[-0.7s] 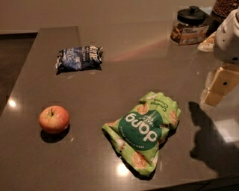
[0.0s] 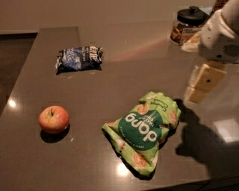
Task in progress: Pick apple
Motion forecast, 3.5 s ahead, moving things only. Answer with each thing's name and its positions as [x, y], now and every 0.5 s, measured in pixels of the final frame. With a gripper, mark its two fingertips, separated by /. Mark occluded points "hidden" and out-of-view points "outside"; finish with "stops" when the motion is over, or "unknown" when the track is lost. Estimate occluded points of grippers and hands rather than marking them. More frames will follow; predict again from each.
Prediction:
red apple: [55, 120] [55, 120] [55, 120] [55, 120] [55, 120] [55, 120] [55, 120] [56, 114]
robot gripper: [189, 106]/[182, 48] [154, 105]/[147, 48] [119, 104]/[112, 48] [94, 120]/[83, 63] [74, 140]/[60, 81] [64, 147]/[54, 92] [59, 148]/[53, 101] [58, 134]/[55, 102]

